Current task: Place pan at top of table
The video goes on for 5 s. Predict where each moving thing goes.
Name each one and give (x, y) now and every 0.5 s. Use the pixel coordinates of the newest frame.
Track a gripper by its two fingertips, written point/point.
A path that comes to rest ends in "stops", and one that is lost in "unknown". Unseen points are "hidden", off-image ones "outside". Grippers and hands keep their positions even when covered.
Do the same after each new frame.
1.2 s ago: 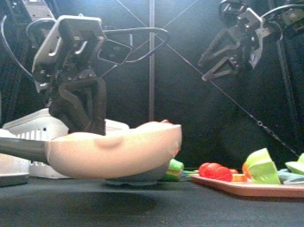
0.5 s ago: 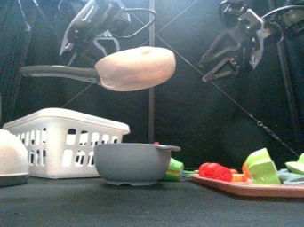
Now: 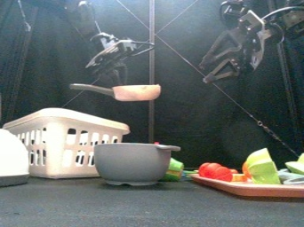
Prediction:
peach pan with gray handle: (131, 92) (133, 118) (135, 139) (133, 151) (133, 153) stops
robot's left gripper: (119, 94)/(127, 91) (119, 115)/(127, 112) (132, 132)/(138, 132) (128, 143)/(133, 143) (128, 143)/(133, 143) (126, 143)/(134, 143) (125, 143)/(135, 143) stops
robot's right gripper: (203, 61)/(207, 77) (203, 63)/(207, 78) (203, 66)/(207, 80) (203, 66)/(207, 80) (203, 67)/(208, 81) (203, 67)/(208, 81) (203, 67)/(208, 81) (203, 67)/(208, 81) (203, 67)/(208, 81) (203, 68)/(208, 82) (201, 65)/(206, 79)

